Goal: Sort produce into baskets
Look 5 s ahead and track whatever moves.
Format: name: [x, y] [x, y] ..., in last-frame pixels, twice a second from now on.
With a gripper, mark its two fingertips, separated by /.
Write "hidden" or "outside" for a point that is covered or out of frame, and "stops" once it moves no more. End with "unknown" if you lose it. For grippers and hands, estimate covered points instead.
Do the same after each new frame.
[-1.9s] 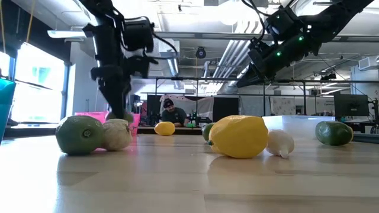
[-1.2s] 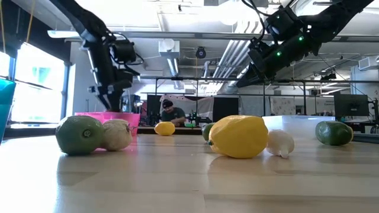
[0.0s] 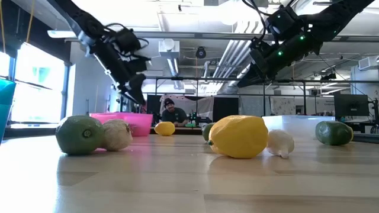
glossy green lime: [213, 133] [213, 133] [213, 133] [213, 133] [213, 133] [213, 133] [213, 133] [213, 133] [213, 133] [211, 128] [200, 108]
robot's left gripper: [141, 104]/[145, 104] [131, 110]/[133, 111] [114, 118]/[114, 118] [124, 105]/[124, 105] [138, 114]/[138, 114] [138, 112]/[138, 112] [146, 91]/[146, 91] [150, 82]/[150, 82] [152, 80]/[152, 80] [155, 74]/[155, 74] [156, 71]/[156, 70]
robot's right gripper: [238, 86]/[238, 86] [236, 84]/[236, 85] [236, 84]/[236, 85] [235, 84]/[236, 84] [235, 84]/[236, 84] [236, 84]/[236, 85] [225, 81]/[226, 83] [217, 109]/[221, 110] [214, 132]/[216, 127] [210, 130]/[211, 128] [206, 123]/[207, 124]

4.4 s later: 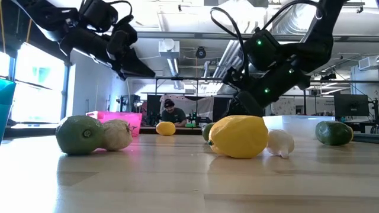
glossy green lime: [213, 133] [202, 112] [192, 91] [181, 69] [172, 46] [173, 57] [175, 118] [189, 134] [190, 134] [190, 133] [191, 131]
robot's left gripper: [155, 75]/[155, 75] [156, 70]/[156, 69] [159, 75]/[157, 75] [165, 59]/[164, 66] [167, 43]/[168, 52] [171, 36]/[169, 46] [169, 39]/[168, 45] [156, 80]/[154, 80] [166, 110]/[159, 109] [197, 119]/[182, 120] [199, 133]/[182, 138]
robot's right gripper: [211, 133]/[212, 130] [206, 124]/[207, 124] [187, 98]/[189, 102] [176, 57]/[178, 65] [169, 37]/[171, 47] [170, 36]/[171, 46] [171, 40]/[173, 54] [198, 81]/[198, 89] [205, 90]/[209, 97] [212, 88]/[215, 96] [216, 92]/[217, 98]

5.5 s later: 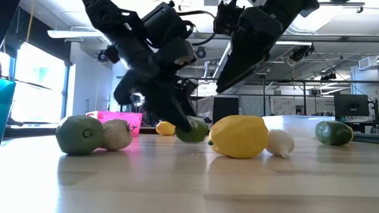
glossy green lime: [192, 129] [157, 106] [130, 101] hidden hidden hidden hidden hidden hidden hidden hidden
dark green lime: [333, 133] [333, 133] [333, 133] [333, 133] [333, 133] [333, 133] [333, 133] [333, 133] [333, 133] [330, 133] [286, 118]
robot's left gripper: [197, 125]/[190, 127] [166, 87]/[166, 87] [127, 101]/[129, 101] [123, 114]/[125, 114] [124, 112]/[129, 112] [140, 98]/[142, 98] [158, 71]/[158, 71] stops
robot's right gripper: [219, 86]/[218, 92] [215, 82]/[216, 85] [216, 88]/[216, 89] [212, 86]/[213, 87] [212, 87]/[214, 88] [215, 94]/[216, 94] [231, 114]/[231, 114] [298, 104]/[301, 105] [321, 110]/[345, 109] [318, 134]/[343, 134] [299, 127]/[310, 128]

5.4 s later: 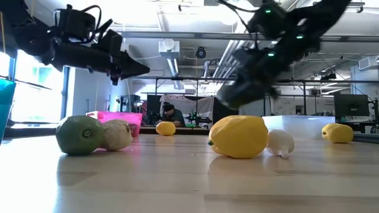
dark green lime: [229, 97] [184, 72] [176, 64] [174, 62] [175, 62] [175, 63] [175, 63] [176, 63] [172, 49] [145, 77] [121, 110]
robot's left gripper: [150, 70]/[150, 70] [160, 64]/[160, 60] [169, 55]/[168, 48] [171, 54]/[170, 50] [171, 53]/[171, 51] [171, 50]/[171, 49] [170, 57]/[169, 51] [173, 59]/[172, 53] [172, 44]/[171, 41] [128, 78]/[131, 77] [118, 106]/[122, 106]
robot's right gripper: [225, 101]/[232, 106] [177, 74]/[180, 77] [174, 69]/[176, 71] [172, 67]/[174, 69] [171, 66]/[176, 71] [172, 66]/[174, 69] [173, 67]/[174, 69] [172, 66]/[174, 69] [175, 71]/[179, 75] [183, 82]/[187, 84] [184, 83]/[189, 85]

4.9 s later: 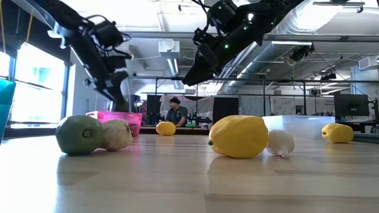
matte green lime: [80, 135] [80, 135] [80, 135] [80, 135] [80, 135] [80, 135] [92, 135] [109, 133] [128, 97] [132, 86] [122, 102]
robot's left gripper: [118, 102]/[122, 102] [117, 110]/[124, 112] [129, 89]/[133, 89] [123, 56]/[114, 50] [108, 82]/[80, 75] [103, 110]/[68, 110] [99, 130]/[66, 132] [114, 128]/[97, 128] [120, 96]/[112, 95] [125, 85]/[124, 85] [114, 109]/[115, 109]
robot's right gripper: [184, 83]/[188, 85] [184, 83]/[189, 85] [185, 84]/[190, 87] [184, 84]/[189, 86] [188, 88]/[192, 90] [191, 91]/[194, 92] [191, 91]/[194, 92] [192, 92]/[195, 93] [194, 94]/[197, 95] [198, 96]/[200, 96] [201, 98]/[205, 99]

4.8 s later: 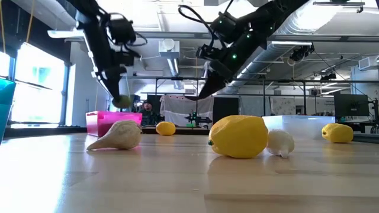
robot's left gripper: [116, 99]/[117, 99] [120, 118]/[122, 119] [128, 100]/[132, 101] [149, 69]/[152, 65] [148, 72]/[150, 67] [150, 70]/[152, 65] [150, 70]/[152, 64] [152, 65]/[154, 60] [152, 65]/[154, 59] [154, 66]/[156, 61] [157, 57]/[157, 55]
robot's right gripper: [200, 98]/[203, 98] [201, 98]/[205, 98] [214, 103]/[224, 103] [232, 120]/[244, 120] [235, 131]/[246, 131] [226, 115]/[228, 115] [268, 97]/[271, 97] [287, 116]/[291, 116] [282, 122]/[285, 121] [278, 111]/[285, 109] [263, 93]/[264, 93]

